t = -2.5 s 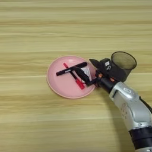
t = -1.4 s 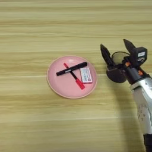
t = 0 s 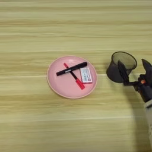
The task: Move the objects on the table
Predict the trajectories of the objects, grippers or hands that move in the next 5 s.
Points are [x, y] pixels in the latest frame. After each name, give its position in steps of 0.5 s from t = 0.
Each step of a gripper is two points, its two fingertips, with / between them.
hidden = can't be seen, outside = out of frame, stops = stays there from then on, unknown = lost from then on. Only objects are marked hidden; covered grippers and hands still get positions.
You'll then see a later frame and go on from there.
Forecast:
black mesh pen holder: [121, 67] [121, 67] [121, 66] [120, 65] [118, 62] [117, 57] [118, 54] [118, 51] [118, 48] stops
black robot gripper: [119, 60]/[142, 59] [116, 64]/[139, 61] [115, 66]/[137, 62] [114, 65]/[135, 60] [112, 60]/[133, 56] [111, 55]/[132, 52] [111, 58]/[131, 55] [111, 61]/[131, 59] [111, 64]/[131, 63] [108, 64]/[127, 61] [97, 65]/[116, 58]

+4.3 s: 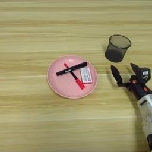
pink plate: [72, 77] [72, 77] [72, 77] [72, 77] [72, 77] [72, 77] [76, 77] [85, 78] [94, 79] [102, 79] [105, 80]
black marker: [72, 69] [72, 69] [72, 69] [72, 69] [72, 69] [71, 69] [75, 67] [82, 68] [89, 68] [95, 69] [98, 70]
red-capped marker: [74, 76] [74, 76] [74, 76] [74, 76] [74, 76] [75, 76] [81, 76] [90, 76] [99, 76] [106, 76] [110, 77]
small white and red box: [86, 76] [86, 76] [86, 76] [86, 76] [86, 76] [86, 76] [91, 75] [98, 73] [105, 72] [112, 71] [114, 71]
black robot gripper: [111, 64]/[131, 63] [102, 64]/[122, 59] [87, 67]/[106, 57] [68, 79]/[83, 67] [55, 81]/[69, 72] [53, 84]/[68, 76] [60, 82]/[75, 75] [70, 82]/[85, 76] [79, 82]/[96, 77] [88, 82]/[106, 78] [94, 82]/[112, 78]

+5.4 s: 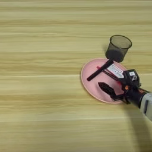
pink plate: [108, 81] [108, 81] [108, 81] [108, 81] [108, 81] [108, 81] [109, 81] [112, 81] [112, 81] stops
black robot gripper: [98, 83]/[117, 79] [106, 71]/[126, 63] [109, 72]/[127, 61] [107, 76]/[124, 65] [107, 78]/[123, 67] [104, 80]/[120, 69] [102, 80]/[118, 70] [108, 77]/[125, 67] [104, 81]/[121, 72] [105, 80]/[121, 72] [107, 76]/[118, 71]

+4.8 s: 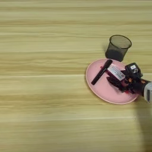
black marker: [102, 72] [101, 72] [101, 72] [99, 71] stops
red-capped marker: [115, 80] [114, 81] [115, 80] [118, 78] [128, 76] [140, 75] [147, 77] [150, 81] [148, 80] stops
small white and red box: [116, 73] [115, 73] [116, 72] [121, 71] [131, 69] [144, 69] [151, 71] [151, 75] stops
black robot gripper: [106, 77]/[120, 71] [108, 75]/[116, 72] [108, 75]/[116, 71] [113, 73]/[121, 69] [122, 71]/[131, 67] [134, 69]/[144, 66] [142, 71]/[151, 69] [144, 74]/[151, 72] [142, 73]/[151, 70] [139, 70]/[151, 67] [137, 62]/[151, 58]

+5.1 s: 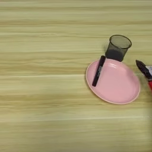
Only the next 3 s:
black robot gripper: [136, 60]/[151, 56] [112, 63]/[133, 55] [97, 74]/[115, 67] [93, 75]/[110, 68] [92, 74]/[109, 67] [102, 63]/[123, 58] [111, 52]/[138, 49]

